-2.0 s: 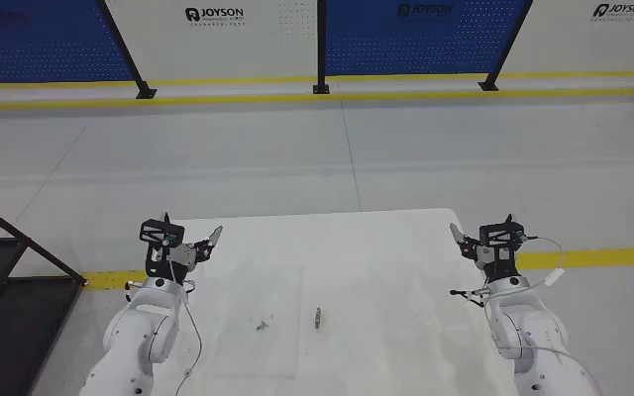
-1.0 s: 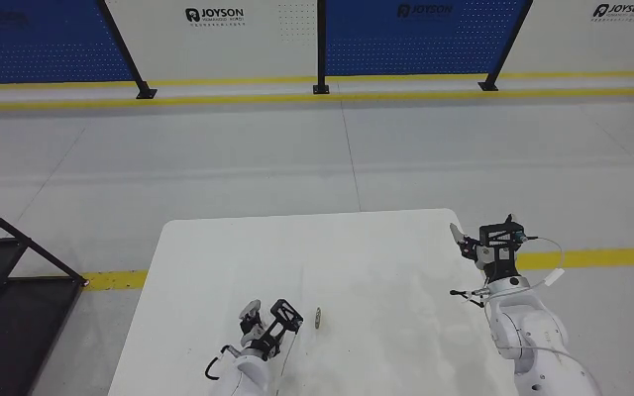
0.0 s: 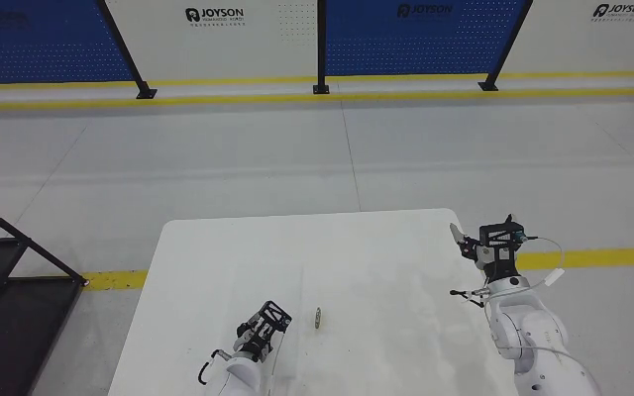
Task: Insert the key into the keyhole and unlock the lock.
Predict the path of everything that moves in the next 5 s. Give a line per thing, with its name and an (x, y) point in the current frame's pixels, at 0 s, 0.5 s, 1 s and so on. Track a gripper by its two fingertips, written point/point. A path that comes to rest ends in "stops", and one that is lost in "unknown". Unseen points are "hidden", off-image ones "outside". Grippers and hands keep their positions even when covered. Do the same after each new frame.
small silver key: hidden hidden hidden hidden (249, 291) (248, 286) (245, 280) (236, 279) stops
robot's left gripper: (252, 314)/(271, 330) (258, 318)/(267, 325) (262, 321)/(262, 322) (260, 320)/(260, 320) (255, 296)/(255, 296) (246, 287)/(246, 287) (243, 282)/(244, 282) (234, 280)/(234, 281) stops
robot's right gripper: (445, 227)/(508, 218) (445, 227)/(508, 218) (445, 227)/(508, 218) (445, 227)/(508, 218) (445, 227)/(508, 218) (429, 245)/(489, 231) (344, 344)/(387, 304) (300, 354)/(340, 308) (298, 352)/(338, 307) (295, 331)/(339, 305) (306, 319)/(324, 310)

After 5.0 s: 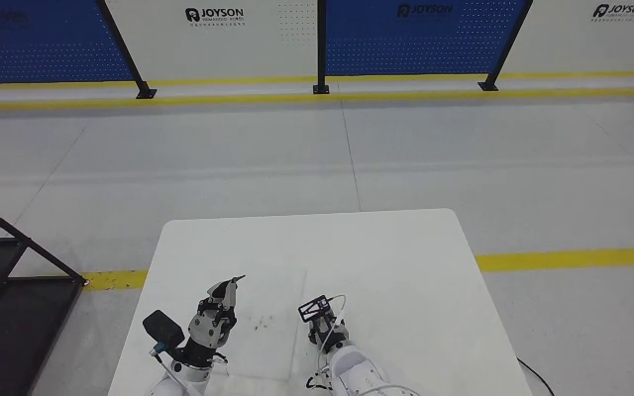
small silver key: (236, 279) (236, 279) (261, 277) (286, 274) (284, 276) (288, 281) (303, 284) (309, 281) stops
brass padlock: hidden hidden hidden (332, 305) (334, 297) (337, 283) stops
robot's left gripper: (234, 280)/(234, 281) (234, 280)/(234, 281) (251, 278)/(252, 278) (280, 274)/(280, 275) (282, 273)/(282, 274) (280, 283)/(280, 283) (293, 283)/(293, 283) (301, 280)/(301, 280) (303, 280)/(303, 280) (306, 281)/(306, 281) (297, 273)/(298, 286)
robot's right gripper: (306, 319)/(324, 310) (315, 308)/(316, 308) (315, 296)/(316, 295) (323, 301)/(324, 300) (324, 295)/(324, 294) (328, 273)/(328, 273) stops

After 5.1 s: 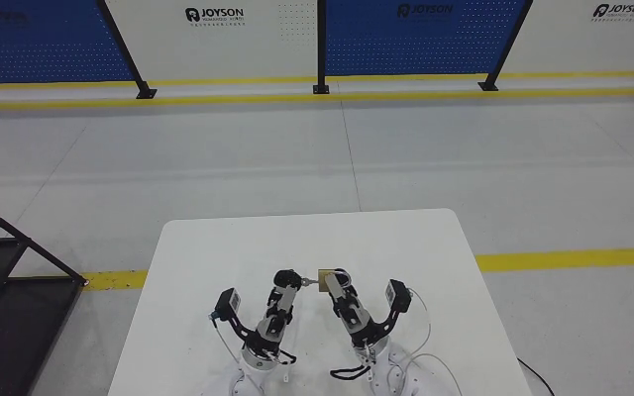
small silver key: (311, 282) (313, 282) (311, 284) (311, 284) (312, 286) (314, 288) (315, 291) (316, 292) stops
robot's left gripper: (292, 271)/(292, 292) (290, 272)/(290, 302) (299, 277)/(298, 283) (302, 280)/(302, 284) (304, 284)/(304, 284) (306, 288)/(306, 288) (310, 291)/(310, 291) (313, 293)/(313, 293) (314, 298)/(314, 298) stops

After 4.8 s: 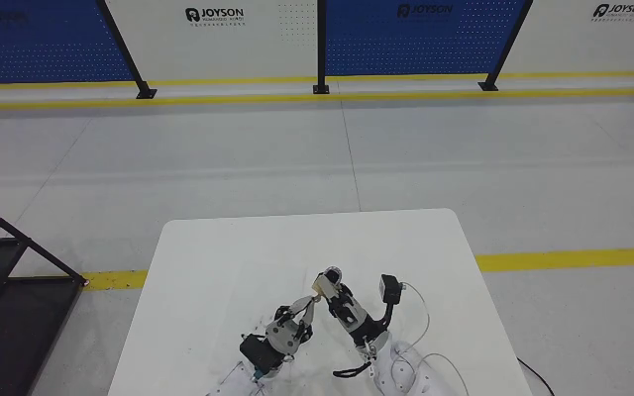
brass padlock: (327, 282) (329, 280) (329, 280) (327, 281) (327, 281) (327, 280) (329, 278) (318, 286) (297, 303) (281, 316) (286, 315)
robot's left gripper: (315, 299)/(315, 300) (293, 286)/(318, 311) (308, 292)/(323, 310) (314, 291)/(325, 304) (319, 297)/(319, 297) (318, 297)/(318, 297) (316, 297)/(316, 297) (261, 278)/(300, 315) (182, 276)/(230, 305) stops
robot's right gripper: (317, 277)/(317, 276) (320, 274)/(321, 273) (320, 274)/(320, 273) (318, 275)/(318, 274) (317, 275)/(317, 274) (316, 275)/(317, 274) (316, 274)/(317, 274) (314, 268)/(314, 268) (264, 316)/(265, 315) (253, 330)/(281, 306) (311, 302)/(360, 271)

